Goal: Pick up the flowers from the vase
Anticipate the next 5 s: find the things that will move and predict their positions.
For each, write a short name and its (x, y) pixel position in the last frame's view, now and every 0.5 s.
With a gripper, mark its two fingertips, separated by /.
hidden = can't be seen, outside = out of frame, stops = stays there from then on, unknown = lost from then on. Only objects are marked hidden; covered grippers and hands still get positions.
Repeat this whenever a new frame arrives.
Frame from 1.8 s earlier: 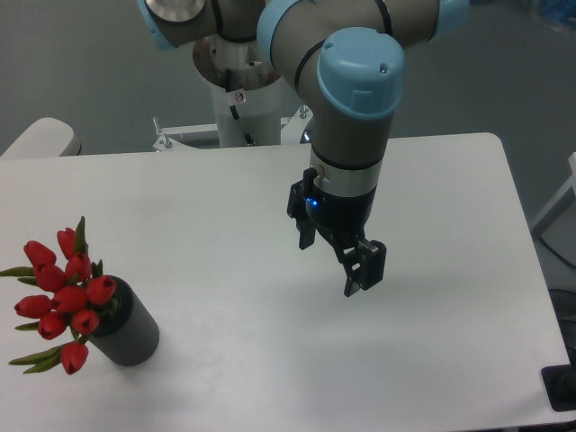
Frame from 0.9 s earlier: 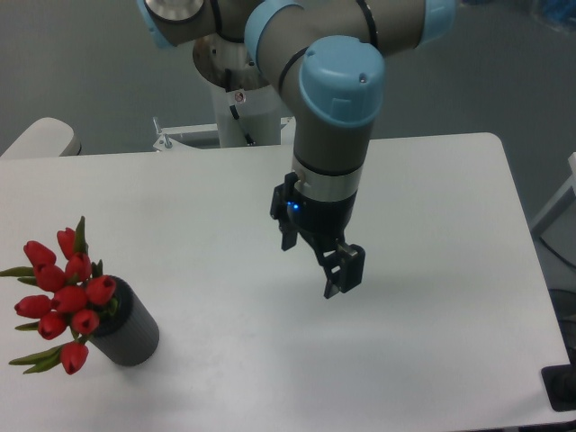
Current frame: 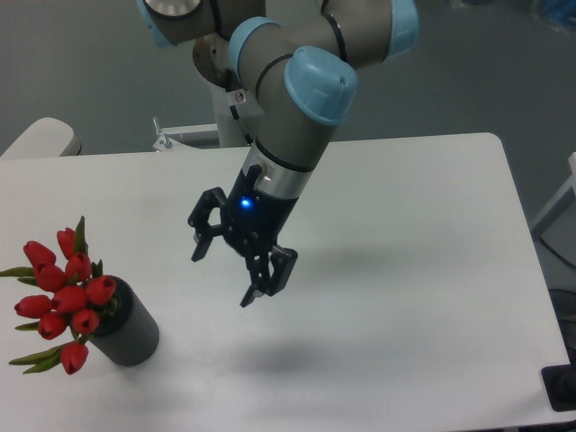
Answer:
gripper: (246, 302)/(201, 261) (202, 291)/(162, 246) (146, 293)/(113, 244) (131, 309)/(102, 259) (122, 314)/(92, 263) (107, 320)/(78, 268) (97, 322)/(69, 270) (91, 323)/(64, 271) stops

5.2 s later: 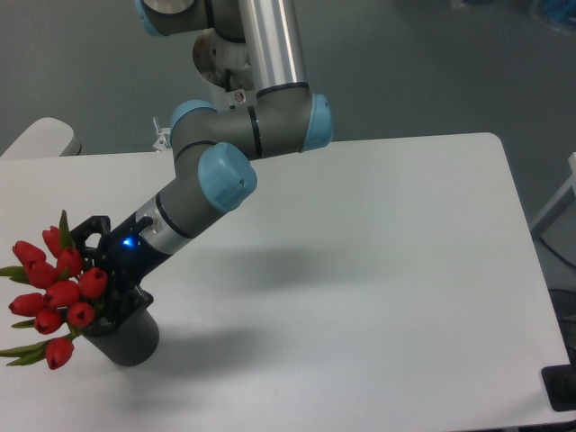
red tulip bouquet: (60, 293) (55, 291) (51, 290) (50, 287) (49, 284) (41, 276) (33, 268) (33, 254) (57, 251) (140, 272) (236, 287)
gripper: (89, 324)/(63, 272) (84, 320)/(65, 282) (81, 316)/(65, 285) (81, 315)/(66, 285) (80, 305)/(66, 281) (76, 297)/(60, 273) (58, 292)/(40, 265) (47, 279)/(28, 254) (60, 268)/(40, 243) (150, 294)/(129, 272) (252, 319)/(230, 299)

